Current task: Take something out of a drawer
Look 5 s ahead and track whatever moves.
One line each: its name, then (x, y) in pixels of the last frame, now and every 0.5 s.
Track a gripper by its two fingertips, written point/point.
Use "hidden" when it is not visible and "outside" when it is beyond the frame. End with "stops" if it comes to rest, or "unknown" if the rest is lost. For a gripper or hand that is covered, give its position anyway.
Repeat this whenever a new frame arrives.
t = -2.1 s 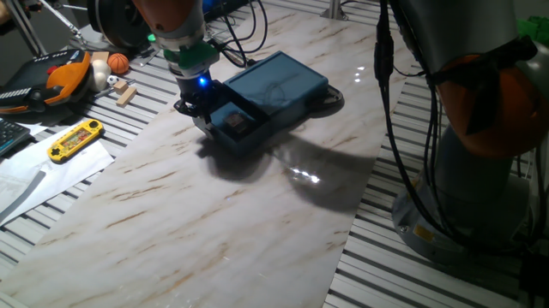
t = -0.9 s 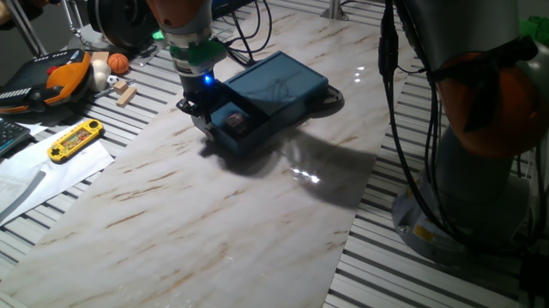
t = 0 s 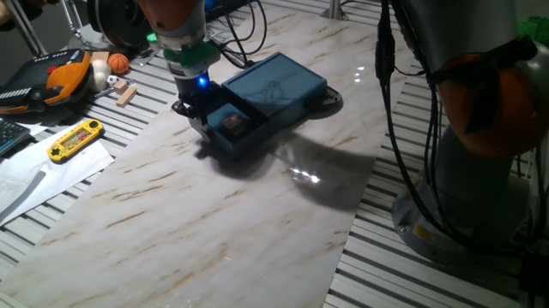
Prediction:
gripper: (200, 122)/(201, 121) (198, 122)/(198, 121) (194, 124)/(195, 124) (193, 127)/(194, 127) (187, 129)/(197, 122) (189, 117)/(199, 110) (201, 113)/(211, 106) (208, 118)/(222, 108) (207, 123)/(226, 109) (208, 126)/(232, 108) (210, 131)/(234, 113)

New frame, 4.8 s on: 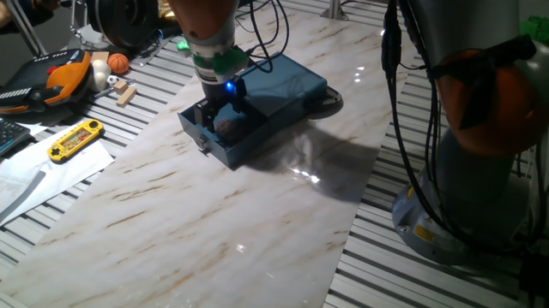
small labeled plastic box: (228, 129) (228, 129) (228, 129) (228, 129) (228, 129) (228, 129) (227, 129) (228, 129) (227, 127) (222, 121) (217, 116)
gripper: (210, 129)/(234, 111) (210, 132)/(234, 115) (209, 134)/(233, 117) (208, 134)/(232, 117) (207, 136)/(232, 118) (209, 135)/(230, 120) (210, 135)/(229, 121) (211, 135)/(230, 121) (213, 135)/(230, 122) (213, 133)/(227, 123) (204, 121)/(218, 111)

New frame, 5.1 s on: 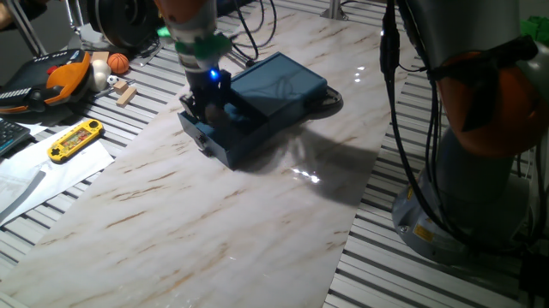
small labeled plastic box: (216, 115) (199, 114) (183, 114) (178, 133) (173, 152) (171, 163) (173, 168) (174, 174) (174, 176) stops
gripper: (201, 117)/(216, 107) (186, 110)/(203, 101) (169, 119)/(188, 109) (160, 143)/(179, 132) (157, 157)/(175, 145) (159, 169)/(176, 157) (159, 175)/(176, 163) (160, 178)/(177, 165) (161, 178)/(175, 165) (159, 179)/(176, 164) (153, 176)/(181, 153)

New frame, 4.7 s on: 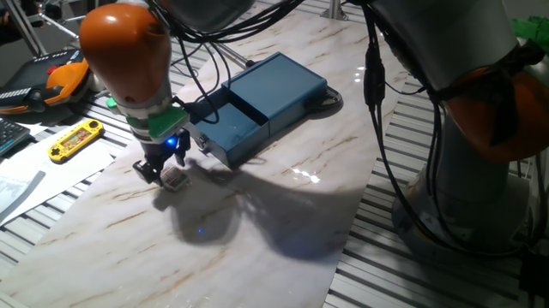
gripper: (158, 179)/(177, 164) (154, 173)/(182, 149) (165, 145)/(185, 128) (173, 124)/(182, 116) (185, 109)/(186, 109) (192, 105)/(192, 105) (193, 103)/(193, 103) (193, 103)/(193, 103) (193, 103)/(193, 103) (196, 93)/(196, 93) (196, 83)/(196, 83)

